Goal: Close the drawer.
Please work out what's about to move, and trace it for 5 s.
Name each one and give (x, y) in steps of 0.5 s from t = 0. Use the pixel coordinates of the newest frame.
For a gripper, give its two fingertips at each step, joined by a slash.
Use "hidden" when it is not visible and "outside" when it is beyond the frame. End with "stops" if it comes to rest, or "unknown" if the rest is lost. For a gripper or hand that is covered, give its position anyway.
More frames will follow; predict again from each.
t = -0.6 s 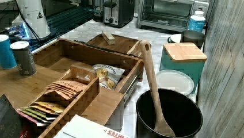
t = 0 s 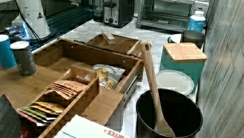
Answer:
wooden drawer: (91, 68) (91, 68) (91, 68) (91, 68) (90, 69) (89, 70) (85, 73) (78, 80) (69, 91) (60, 100) (60, 100)
white snack bag: (106, 77) (106, 77) (106, 77) (106, 77) (106, 77) (104, 79) (101, 82) (95, 89) hidden hidden hidden
black robot gripper: outside outside (122, 34)/(124, 33) (117, 41)/(119, 40) (110, 49)/(112, 48) (107, 51)/(108, 50) (103, 55)/(105, 54) (101, 62)/(102, 60) (91, 70)/(93, 68) (82, 76)/(84, 75) (83, 75)/(85, 74)

